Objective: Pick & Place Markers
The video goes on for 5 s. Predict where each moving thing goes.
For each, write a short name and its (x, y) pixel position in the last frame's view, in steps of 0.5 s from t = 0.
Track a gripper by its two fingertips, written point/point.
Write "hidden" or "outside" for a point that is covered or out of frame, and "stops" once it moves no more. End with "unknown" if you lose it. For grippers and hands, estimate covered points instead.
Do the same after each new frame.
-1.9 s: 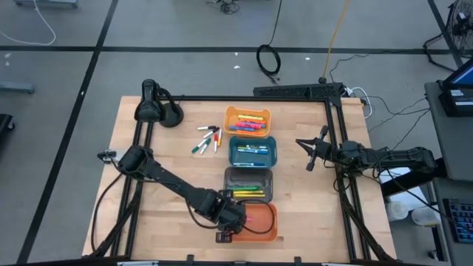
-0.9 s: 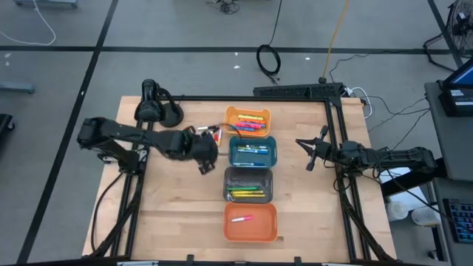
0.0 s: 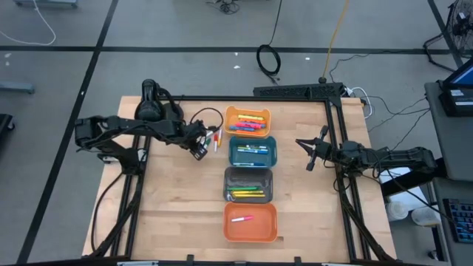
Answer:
white marker with green cap: hidden hidden hidden (199, 146) (200, 146) (204, 148) (216, 156) (233, 181) (242, 211) (245, 223) (245, 225)
robot's left gripper: (195, 141)/(199, 147) (195, 141)/(199, 146) (193, 144)/(198, 149) (194, 145)/(199, 151) (196, 148)/(197, 149) (200, 149)/(201, 151) (212, 154)/(213, 156) (229, 181)/(230, 183) (243, 212)/(243, 214) (243, 217)/(243, 219) (243, 216)/(243, 220)

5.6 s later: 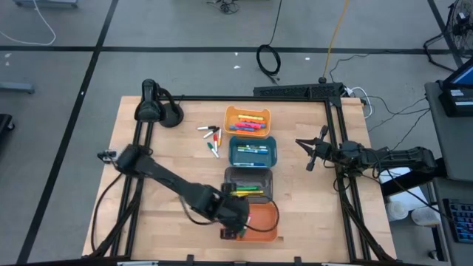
white marker with yellow cap: (220, 137) (220, 137) (220, 137) hidden hidden hidden hidden (213, 149) (218, 174) (225, 196) (240, 214)
white marker with red cap: (216, 143) (216, 143) (216, 143) (216, 143) (214, 143) hidden hidden hidden hidden (206, 152) (206, 152)
robot's left gripper: (240, 206)/(239, 215) (208, 151)/(212, 159) (205, 130)/(211, 136) (218, 131)/(224, 136) (215, 137)/(221, 141) (209, 140)/(215, 145) (211, 143)/(212, 144) (208, 139)/(209, 140) (215, 156)/(215, 157) (221, 196)/(221, 198) (238, 217)/(238, 219)

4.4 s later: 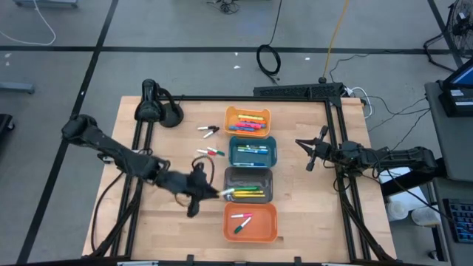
white marker with yellow cap: (222, 194) (237, 210) (247, 221) (248, 219) (246, 221) (242, 225) hidden (239, 227) stops
robot's left gripper: (220, 193)/(220, 195) (235, 212)/(235, 214) (242, 217)/(242, 219) (242, 217)/(242, 219) (243, 216)/(242, 219) (243, 215)/(242, 221) (244, 215)/(243, 221) (221, 180)/(222, 185) (197, 151)/(200, 157) (207, 146)/(209, 152) (206, 150)/(208, 155)

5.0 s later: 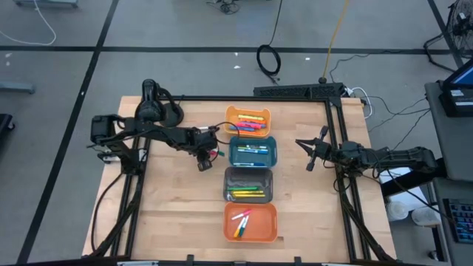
white marker with red cap: (206, 152) (207, 153) (205, 156) (211, 175) (226, 201) (242, 219) (248, 219) (250, 222) (253, 223) stops
robot's left gripper: (206, 150)/(208, 155) (207, 155)/(207, 159) (203, 160)/(203, 161) (212, 172)/(212, 173) (226, 199)/(226, 202) (245, 218)/(244, 220) (250, 213)/(250, 216) (249, 216)/(248, 221) (223, 190)/(222, 197) (212, 153)/(213, 157) (208, 142)/(207, 146)

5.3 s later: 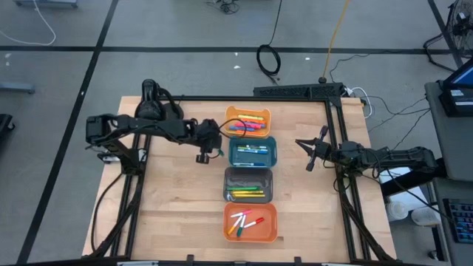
white marker with green cap: (217, 149) (217, 149) (217, 149) (217, 149) (216, 149) (214, 152) (211, 156) (217, 194) (235, 210) (247, 217) (252, 223)
robot's left gripper: (216, 142)/(216, 146) (221, 145)/(220, 149) (220, 147)/(218, 150) (218, 145)/(216, 148) (218, 149)/(216, 153) (216, 151)/(216, 153) (211, 149)/(211, 150) (221, 186)/(221, 188) (240, 211)/(240, 213) (251, 213)/(251, 215) (251, 220)/(250, 223)

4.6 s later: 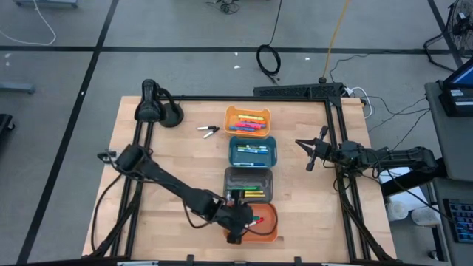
white marker with green cap: (248, 218) (252, 224) (256, 230) stops
robot's left gripper: (252, 216)/(252, 218) (251, 221)/(251, 224) (254, 223)/(253, 227) (233, 182)/(233, 191) (205, 123)/(209, 132) (202, 122)/(205, 128) (201, 124)/(204, 130) (204, 127)/(207, 133) (207, 129)/(210, 134) (208, 131)/(209, 133) (216, 130)/(217, 132)

